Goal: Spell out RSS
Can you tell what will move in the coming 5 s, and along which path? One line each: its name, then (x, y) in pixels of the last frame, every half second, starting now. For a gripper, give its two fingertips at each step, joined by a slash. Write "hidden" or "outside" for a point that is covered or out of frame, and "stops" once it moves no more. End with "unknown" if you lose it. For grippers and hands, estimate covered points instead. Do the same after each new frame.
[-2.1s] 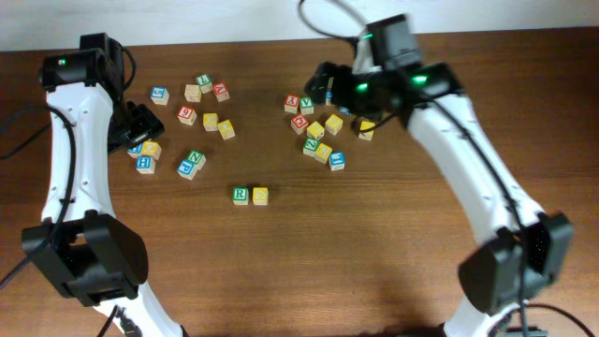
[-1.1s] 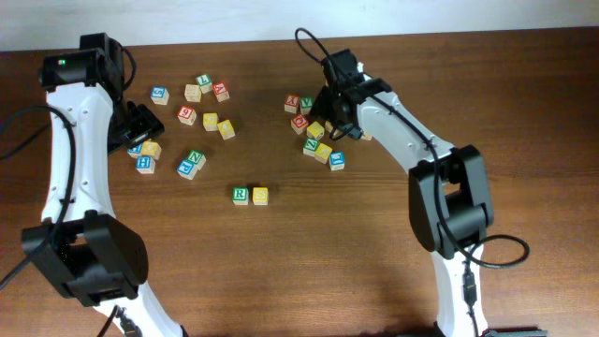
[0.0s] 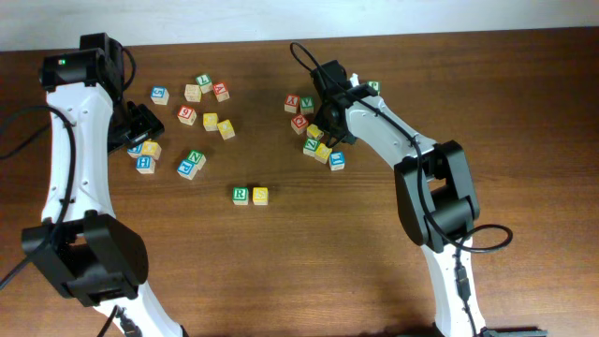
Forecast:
yellow S block: hidden (346, 127) (350, 152) hidden hidden hidden hidden (285, 203) (285, 204) hidden hidden
robot's right gripper: (331, 125)/(339, 129) (342, 124)/(348, 126) (344, 150)/(349, 150) (334, 165)/(341, 164) (294, 186)/(302, 185) (286, 197)/(295, 197) (276, 198)/(285, 199) (273, 197)/(286, 198) (273, 194)/(298, 191) (277, 209)/(300, 203) (281, 205)/(293, 202)

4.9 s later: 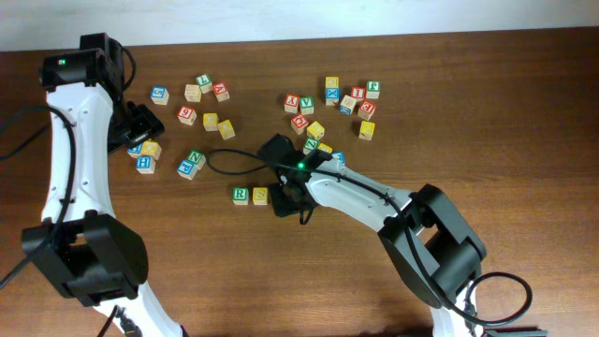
robot's right gripper: (281, 207)/(294, 203) (278, 199)/(287, 198) (284, 193)/(293, 191) (284, 194)/(295, 192) (284, 193)/(293, 192) (288, 190)/(296, 189) (288, 190)/(296, 190) (288, 190)/(296, 190) (285, 191)/(302, 190) (278, 178)/(297, 176) (251, 192)/(273, 189)

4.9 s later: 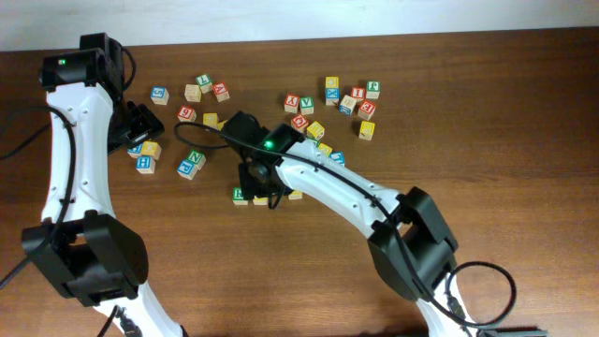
yellow S block: (260, 196) (260, 196) hidden hidden hidden hidden hidden hidden hidden hidden (276, 192)
robot's right gripper: (251, 190)/(272, 188) (248, 195)/(269, 192) (251, 199)/(271, 197) (250, 198)/(270, 196) (258, 199)/(269, 197) (269, 191)/(277, 191) (271, 191)/(280, 190) (270, 194)/(279, 194) (268, 194)/(280, 193) (264, 181)/(281, 180) (234, 178)/(258, 176)

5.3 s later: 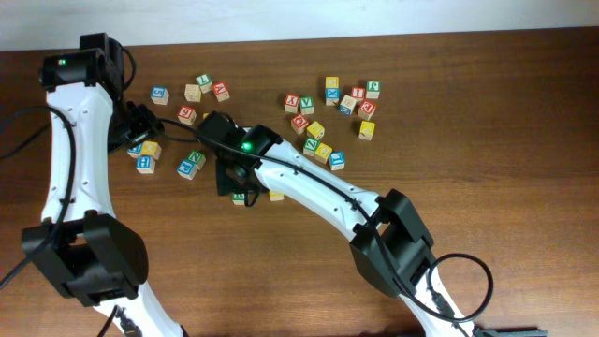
green R block: (241, 196) hidden hidden hidden hidden hidden hidden hidden hidden (256, 195) (256, 195)
robot's right gripper: (226, 185)/(251, 183) (222, 193)/(246, 191) (227, 197)/(248, 196) (233, 199)/(251, 197) (246, 198)/(255, 197) (248, 192)/(258, 192) (245, 194)/(255, 193) (247, 196)/(257, 195) (247, 195)/(260, 194) (257, 162)/(273, 161) (359, 136)/(359, 136)

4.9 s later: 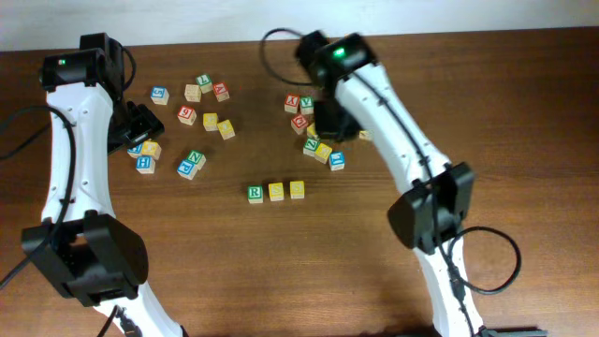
robot's left gripper: (106, 168)/(150, 142) (106, 168)/(150, 142) (142, 160)/(180, 128) (191, 175)/(224, 165) (217, 182)/(217, 182) (247, 193)/(247, 193) (242, 200)/(242, 200) (251, 198)/(251, 198) (252, 196)/(252, 196) (252, 196)/(252, 196) (239, 203)/(239, 203)
robot's right gripper: (344, 139)/(344, 139) (383, 124)/(383, 124) (394, 144)/(402, 145) (381, 146)/(398, 147) (349, 160)/(350, 160) (329, 179)/(330, 179) (318, 187)/(318, 187) (307, 191)/(308, 191) (307, 191)/(307, 191) (299, 193)/(299, 193) (302, 193)/(302, 193)

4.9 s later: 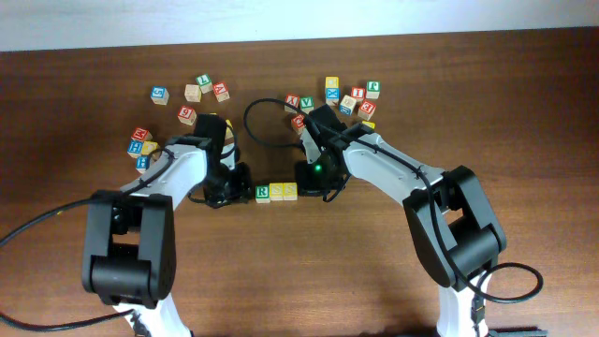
robot's left gripper: (246, 200)/(246, 200) (219, 199)/(227, 196) (253, 216)/(274, 215) (254, 214)/(254, 214) (261, 216)/(261, 216) (267, 214)/(267, 214) (262, 211)/(262, 211) (261, 208)/(261, 208) (259, 211)/(259, 211) (238, 189)/(238, 189) (236, 198)/(236, 198)
robot's right gripper: (299, 193)/(299, 193) (323, 183)/(344, 183) (352, 145)/(392, 153) (389, 134)/(428, 150) (389, 134)/(428, 150) (389, 134)/(428, 150) (389, 134)/(428, 150) (389, 134)/(428, 150) (389, 134)/(428, 150) (389, 134)/(428, 150) (379, 131)/(415, 150)

